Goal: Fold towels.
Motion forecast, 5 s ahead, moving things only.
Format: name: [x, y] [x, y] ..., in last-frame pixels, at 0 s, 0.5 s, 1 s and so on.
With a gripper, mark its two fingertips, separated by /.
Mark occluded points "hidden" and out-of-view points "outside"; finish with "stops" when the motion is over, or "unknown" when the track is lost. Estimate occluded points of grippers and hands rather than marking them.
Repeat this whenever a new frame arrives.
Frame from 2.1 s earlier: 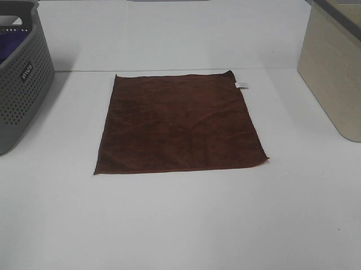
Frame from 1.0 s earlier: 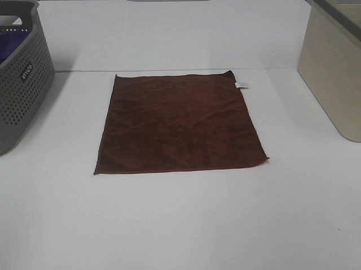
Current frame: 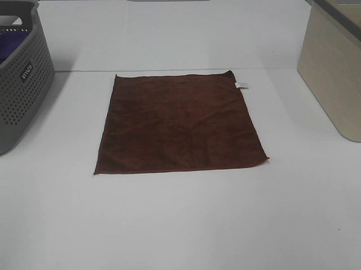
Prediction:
left gripper: outside outside outside outside outside outside outside [64, 107]/[31, 133] [79, 117]/[50, 144] [101, 133]/[78, 159] [114, 138]/[92, 164]
right gripper: outside outside outside outside outside outside outside [310, 99]/[341, 112] [290, 115]/[323, 130] [284, 130]/[310, 150] [268, 135]/[293, 154]

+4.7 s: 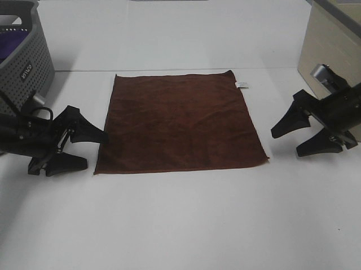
brown towel: [178, 125] [179, 124] [179, 123] [178, 122] [177, 123] [177, 124] [176, 119] [175, 113] [174, 115] stops
left gripper: [108, 138]/[87, 165] [118, 138]/[97, 163] [122, 149]/[110, 163] [122, 157]/[119, 161] [116, 146]/[113, 150] [109, 135]/[106, 139] [109, 111]/[106, 115] [117, 93]/[114, 96] [126, 93]/[102, 101] [126, 93]/[92, 102] [119, 99]/[86, 110]
right gripper: [272, 134]/[297, 153] [265, 136]/[290, 155] [256, 145]/[270, 158] [249, 151]/[253, 156] [252, 136]/[256, 141] [256, 121]/[260, 125] [250, 99]/[254, 103] [240, 88]/[243, 92] [235, 90]/[258, 97] [234, 90]/[267, 100] [237, 92]/[270, 101]

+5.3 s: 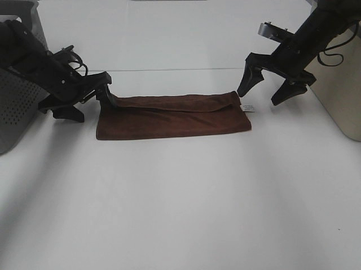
brown towel: [173, 116] [174, 116] [162, 114] [150, 111] [171, 112] [181, 111] stops
left gripper: [115, 107]/[84, 119] [132, 104]/[107, 116] [123, 94]/[108, 101] [111, 83]/[108, 84] [170, 84]/[167, 85] [202, 77]/[186, 85] [188, 39]/[160, 52] [160, 8]/[127, 19] [150, 6]/[116, 14] [148, 7]/[114, 16] [130, 7]/[94, 11]
right gripper: [239, 94]/[272, 103] [240, 95]/[273, 103] [240, 95]/[274, 104] [240, 96]/[274, 104] [240, 96]/[274, 104] [240, 96]/[274, 105] [221, 68]/[249, 86] [179, 53]/[202, 78] [166, 68]/[189, 90] [189, 77]/[210, 100] [201, 67]/[224, 88]

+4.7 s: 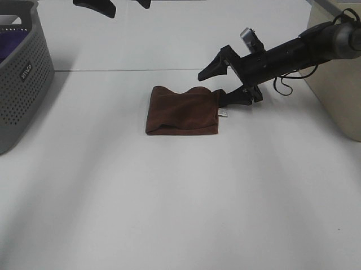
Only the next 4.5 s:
left gripper: [148, 7]/[114, 16] [127, 7]/[90, 10] outside outside outside outside outside outside outside outside
right gripper: [199, 78]/[219, 102] [210, 63]/[235, 82] [248, 52]/[286, 66] [269, 47]/[313, 58] outside outside outside outside outside outside

